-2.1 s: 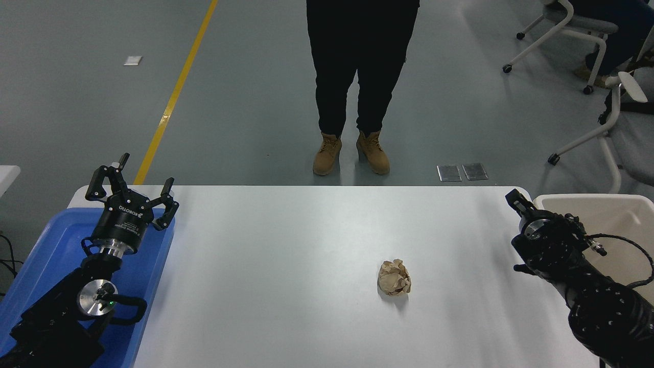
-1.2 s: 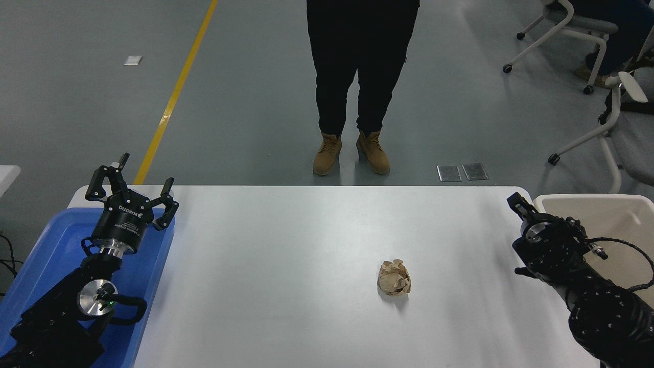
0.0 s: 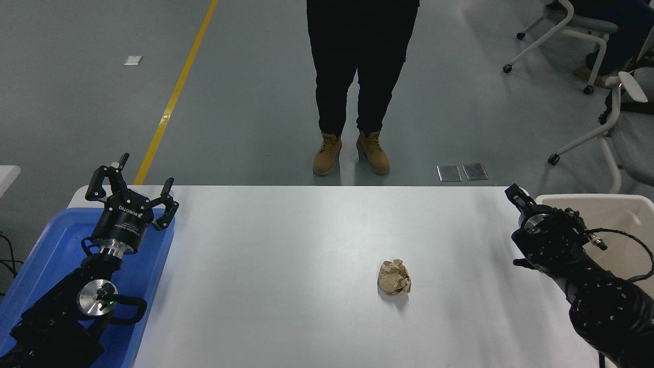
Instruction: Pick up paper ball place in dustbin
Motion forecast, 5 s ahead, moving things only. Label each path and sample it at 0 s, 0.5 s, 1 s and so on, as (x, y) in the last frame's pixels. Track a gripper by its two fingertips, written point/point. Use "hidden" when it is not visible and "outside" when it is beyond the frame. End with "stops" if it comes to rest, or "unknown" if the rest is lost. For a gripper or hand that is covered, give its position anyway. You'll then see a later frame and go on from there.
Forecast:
robot's right gripper: (521, 193)/(548, 221) (549, 175)/(578, 204) (582, 156)/(624, 186) (574, 130)/(629, 160) (558, 95)/(621, 121) (482, 144)/(541, 159) (414, 216)/(462, 222) (397, 254)/(439, 261) (388, 269)/(427, 279) (393, 274)/(415, 282) (401, 277)/(401, 277)

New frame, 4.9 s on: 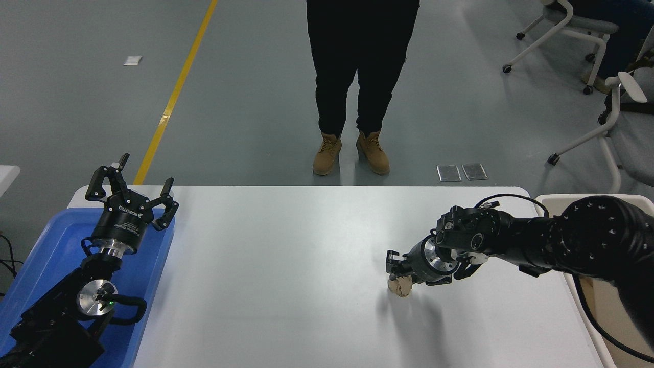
crumpled brown paper ball: (401, 281) (421, 243) (470, 153) (485, 134) (529, 114) hidden hidden hidden (653, 283) (651, 291) hidden
robot's right gripper: (403, 279)/(403, 279) (425, 234)/(425, 234) (467, 154)/(467, 154) (486, 126)/(486, 126) (509, 115)/(509, 115) (624, 103)/(624, 103) outside outside outside (647, 267)/outside (647, 243)/outside

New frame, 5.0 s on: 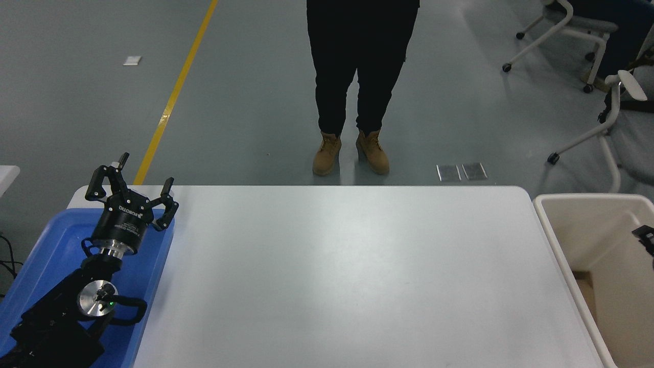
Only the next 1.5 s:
robot's right gripper: (647, 241)/outside (606, 140)/(649, 168) (521, 126)/(569, 146) (484, 176)/(541, 189)

